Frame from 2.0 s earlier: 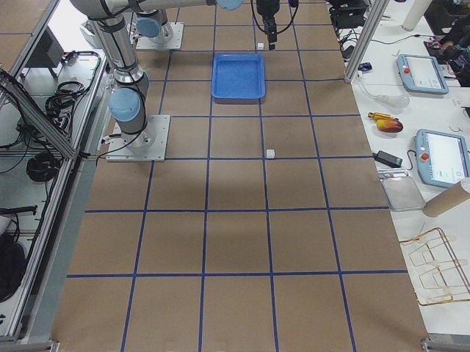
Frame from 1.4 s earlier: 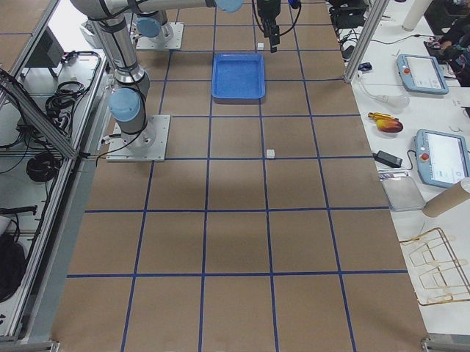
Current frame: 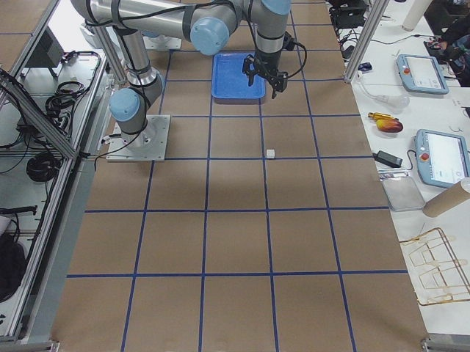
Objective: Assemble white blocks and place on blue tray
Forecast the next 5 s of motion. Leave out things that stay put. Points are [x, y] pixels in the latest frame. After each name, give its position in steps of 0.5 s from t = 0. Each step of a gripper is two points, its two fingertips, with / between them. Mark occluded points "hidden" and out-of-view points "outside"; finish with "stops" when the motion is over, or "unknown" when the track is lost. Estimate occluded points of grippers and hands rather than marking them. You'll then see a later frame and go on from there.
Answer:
white block: hidden hidden hidden [259, 47] [255, 50] [251, 53] [247, 60] [242, 69] [239, 77] hidden hidden
right gripper: [250, 85]/[274, 98] [257, 108]/[273, 119] [264, 131]/[271, 140] [269, 149]/[269, 158] [264, 151]/[265, 157] [259, 152]/[260, 157] [259, 147]/[260, 152] [261, 139]/[262, 144] [262, 130]/[264, 134] [259, 112]/[260, 116] [255, 94]/[257, 99]
left gripper: outside outside outside [260, 44]/[260, 49] [255, 47]/[255, 52] [251, 50]/[251, 54] [247, 57]/[247, 61] [243, 66]/[243, 71] [239, 74]/[239, 78] stops

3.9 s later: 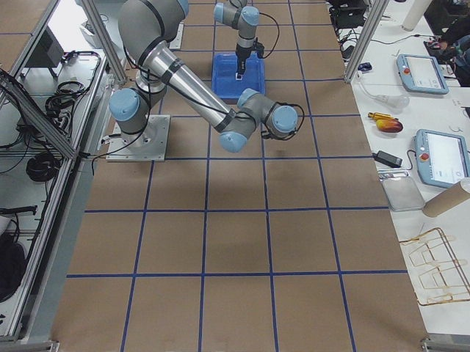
right gripper: [263, 133]/[264, 137] [259, 115]/[261, 119] [256, 97]/[257, 101] [252, 79]/[254, 84] [248, 79]/[250, 83] [244, 80]/[246, 84] [241, 81]/[242, 85] stops

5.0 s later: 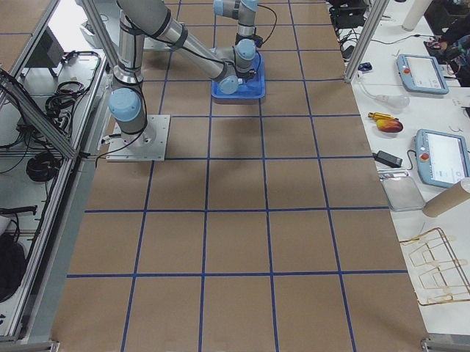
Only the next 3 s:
right gripper: [239, 78]/[241, 82] [240, 69]/[248, 74] [241, 60]/[255, 66] [244, 52]/[263, 59] [251, 43]/[271, 53] [260, 38]/[275, 50] [267, 36]/[275, 51]

